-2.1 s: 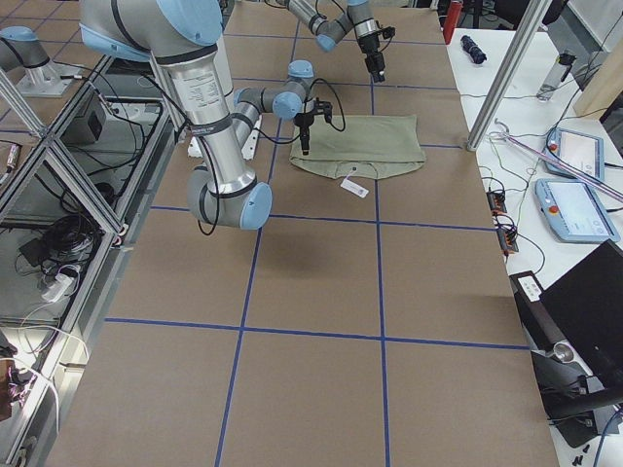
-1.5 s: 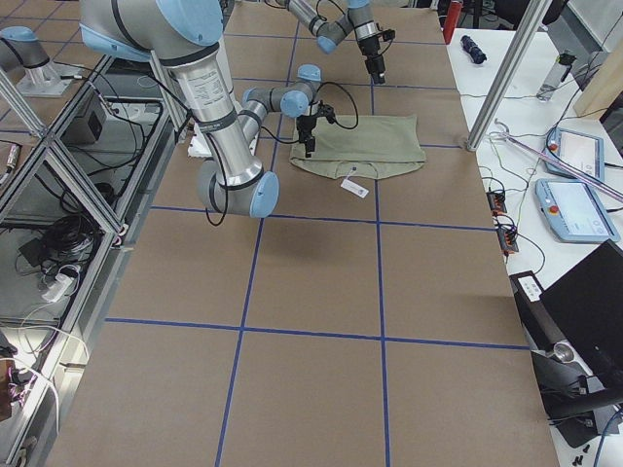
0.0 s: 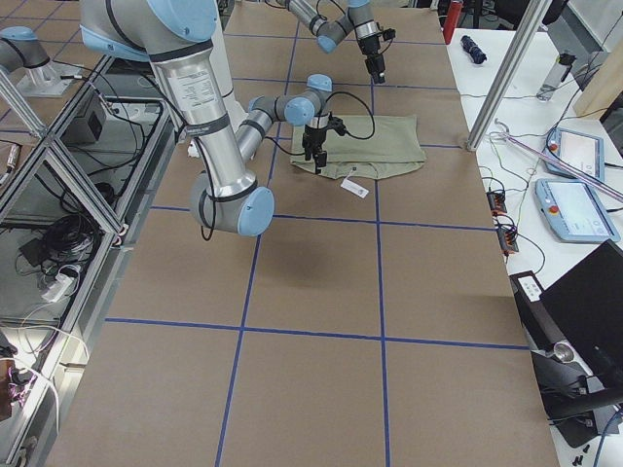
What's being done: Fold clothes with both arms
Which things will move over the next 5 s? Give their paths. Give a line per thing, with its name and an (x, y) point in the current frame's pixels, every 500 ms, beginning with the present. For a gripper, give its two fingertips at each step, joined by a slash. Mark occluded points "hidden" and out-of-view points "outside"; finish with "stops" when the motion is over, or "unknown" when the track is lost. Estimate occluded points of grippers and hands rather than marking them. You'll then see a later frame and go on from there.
robot's left gripper: (377, 86)/(382, 85) (376, 85)/(381, 85) (377, 85)/(382, 85) (375, 85)/(380, 84) (375, 83)/(380, 83) (373, 82)/(378, 82) (374, 82)/(379, 81) (377, 76)/(382, 75) stops
robot's right gripper: (307, 162)/(317, 174) (321, 149)/(329, 162) (323, 160)/(331, 172) (325, 175)/(335, 188) (339, 158)/(348, 170) (358, 152)/(366, 165) (375, 167)/(384, 179) (383, 168)/(393, 182) (359, 144)/(359, 160) (331, 136)/(321, 152) (316, 147)/(304, 161)

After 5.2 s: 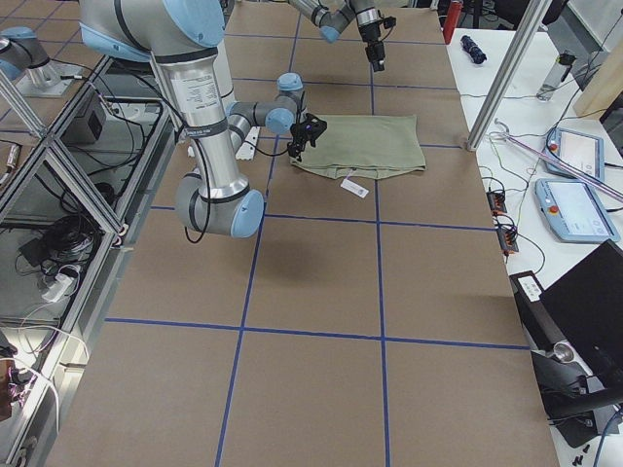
robot's left gripper: (376, 74)/(381, 73) (376, 74)/(381, 73) (376, 74)/(381, 73) (376, 73)/(381, 73) (376, 73)/(381, 72) (376, 73)/(381, 72) (376, 72)/(381, 71) (355, 83)/(362, 81) (329, 98)/(335, 98) (307, 111)/(313, 114) (300, 115)/(306, 118)
robot's right gripper: (312, 148)/(299, 162) (308, 151)/(295, 164) (307, 153)/(295, 166) (305, 156)/(295, 167) (303, 160)/(297, 166) (300, 164)/(299, 165) (299, 161)/(298, 162) stops

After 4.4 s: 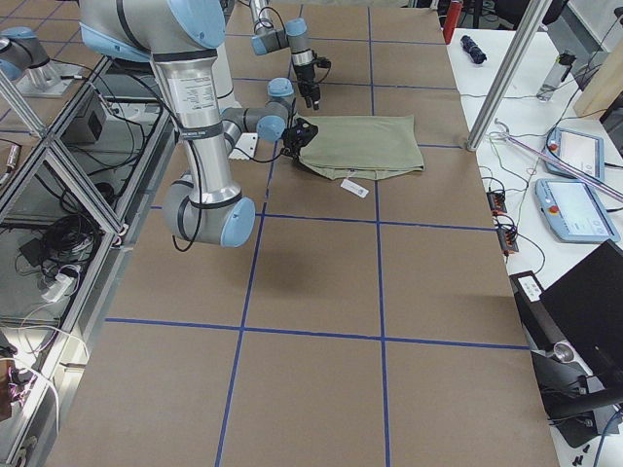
olive green shirt: (357, 146) (357, 146) (357, 146) (357, 146) (356, 146) (346, 144) (337, 143) (338, 142) (344, 143) (349, 144) (353, 145)
robot's left gripper: (310, 109)/(316, 112) (301, 114)/(307, 117) (296, 117)/(302, 120) (293, 119)/(298, 122) (294, 121)/(295, 121) (292, 114)/(293, 114) (276, 105)/(277, 105) (281, 90)/(282, 90) (324, 89)/(324, 89) (357, 97)/(357, 97) (371, 107)/(372, 107)
robot's right gripper: (298, 159)/(297, 160) (298, 158)/(297, 159) (297, 156)/(297, 157) (297, 156)/(296, 157) (297, 155)/(296, 156) (295, 154)/(294, 155) (276, 143)/(275, 144) (278, 132)/(277, 133) (320, 135)/(319, 136) (357, 146)/(356, 147) (374, 154)/(373, 155)

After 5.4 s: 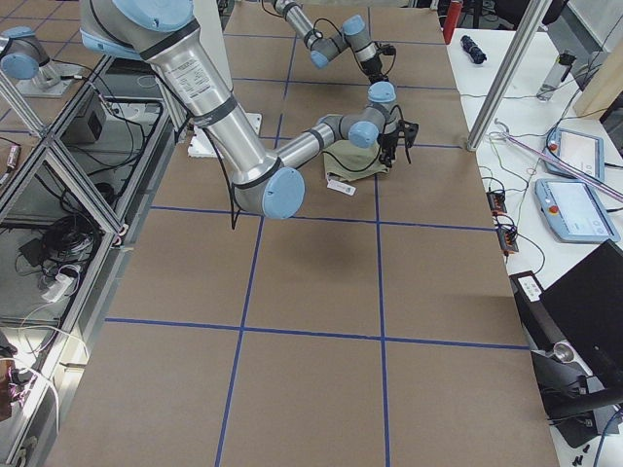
robot's left gripper: (385, 100)/(388, 101) (388, 93)/(392, 95) (382, 64)/(383, 67) (370, 21)/(368, 25) outside/(356, 5) outside/(348, 3) outside/(346, 2) outside/(345, 3) outside/(342, 2) stops
robot's right gripper: (392, 160)/(389, 167) (406, 168)/(402, 187) (418, 202)/(418, 225) (418, 257)/(423, 287) (386, 281)/(391, 314) (383, 277)/(386, 310) (378, 280)/(381, 313) (376, 281)/(379, 314) (373, 281)/(376, 313) stops

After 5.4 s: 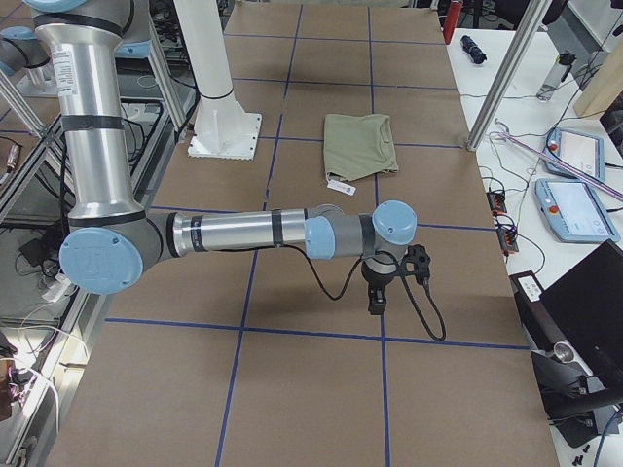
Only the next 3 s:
robot's right gripper: (368, 276)/(371, 308) (362, 271)/(366, 303) (356, 267)/(359, 299) (350, 270)/(353, 302) (352, 269)/(355, 301) (354, 265)/(358, 297) (354, 271)/(358, 303)

